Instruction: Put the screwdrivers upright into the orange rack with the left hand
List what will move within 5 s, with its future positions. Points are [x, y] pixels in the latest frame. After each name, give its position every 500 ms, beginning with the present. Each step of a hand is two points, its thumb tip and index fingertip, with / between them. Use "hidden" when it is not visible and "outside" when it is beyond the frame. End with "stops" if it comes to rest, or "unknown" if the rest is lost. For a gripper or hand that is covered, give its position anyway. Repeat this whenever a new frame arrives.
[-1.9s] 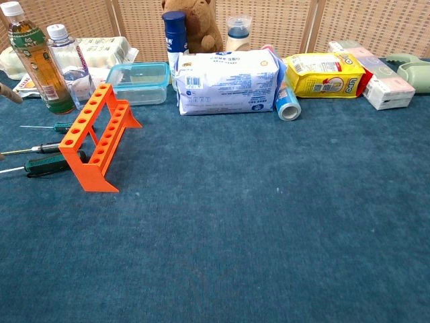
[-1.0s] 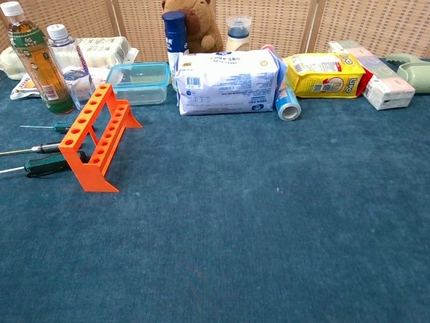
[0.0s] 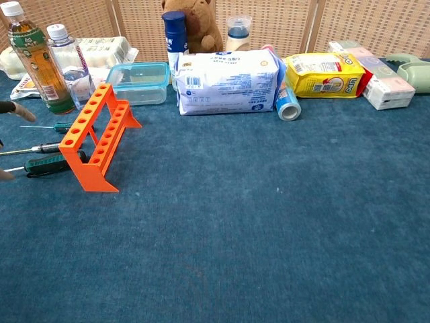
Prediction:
large green screwdriver: [43, 165] [43, 165] [43, 165] [41, 167] [40, 162] [23, 140] [6, 122] [13, 90] [20, 70] [10, 80] [9, 78]
left robot hand: [12, 177]/[33, 119] [39, 181]/[55, 135] [55, 184]/[67, 145] [57, 182]/[68, 151] [54, 172]/[66, 144] [28, 144]/[43, 120] outside outside outside outside outside

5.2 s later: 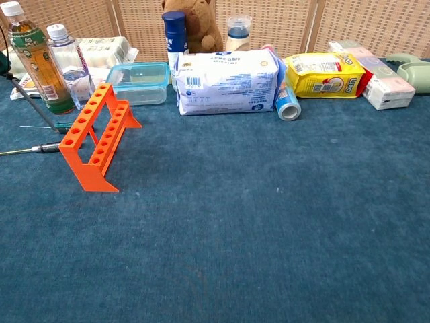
large green screwdriver: [11, 79] [14, 82] [18, 86] [22, 89] [28, 94] [36, 103] [40, 112] [47, 118] [53, 120] [56, 122] [56, 122]
left robot hand: outside outside outside outside outside [1, 62]/[16, 41] [8, 85]/[35, 68] [20, 97]/[47, 80] [25, 93]/[59, 70] [15, 70]/[51, 37] [0, 44]/[24, 5]

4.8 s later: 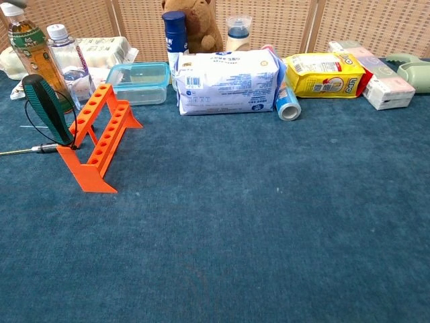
black and silver screwdriver: [42, 149] [42, 149] [42, 149] [42, 149] [42, 149] [42, 149] [42, 149] [42, 147] [44, 140] [45, 119] [40, 83]
left robot hand: [0, 44]/[24, 5] outside [9, 135]/[23, 121] [31, 143]/[43, 127] [50, 147]/[60, 127] [56, 149]/[66, 132] [55, 151]/[68, 136] [55, 150]/[67, 137] [53, 144]/[67, 128] [44, 117]/[62, 105] [20, 65]/[37, 54]

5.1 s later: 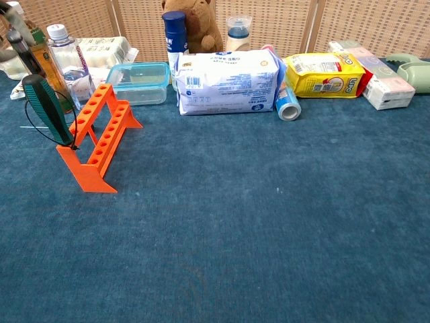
black and silver screwdriver: [38, 75] [16, 48] [18, 68] [30, 73] [37, 71] [41, 72] [52, 76] [63, 87] [65, 98] [68, 106] [71, 111]
left robot hand: [15, 53]/[32, 42] outside outside outside [0, 39]/[13, 23] [6, 45]/[25, 32] [26, 52]/[46, 41] [40, 62]/[59, 52] [40, 75]/[58, 65] [41, 79]/[61, 74] [43, 81]/[65, 80]

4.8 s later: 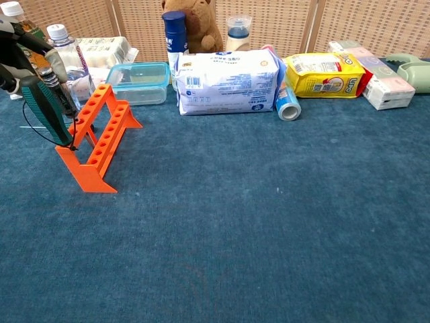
left robot hand: [43, 81]/[64, 81] [44, 81]/[65, 80] [38, 72]/[69, 75] [39, 75]/[70, 79] [38, 77]/[69, 83] [36, 70]/[80, 59] [19, 69]/[46, 29] [22, 110]/[39, 81] [39, 120]/[56, 95] [54, 130]/[71, 108] [60, 132]/[76, 117]

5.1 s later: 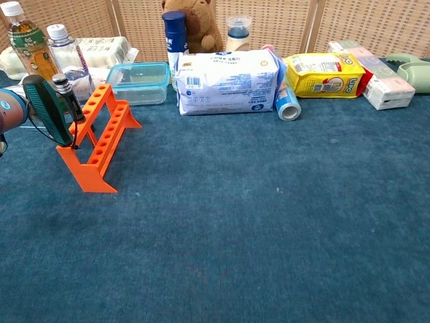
small green screwdriver: [59, 127] [58, 124] [54, 107] [36, 77] [30, 47] [60, 37] [81, 46] [90, 50] [93, 48] [83, 44] [80, 50]
left robot hand: [62, 132]/[77, 119] [64, 129]/[77, 118] [60, 110]/[72, 96] [39, 80]/[47, 60] [28, 46]/[27, 19] [53, 30]/[44, 2] [75, 39]/[64, 13] [85, 45]/[74, 20] [88, 43]/[77, 19] [77, 38]/[67, 13] [74, 44]/[62, 20]

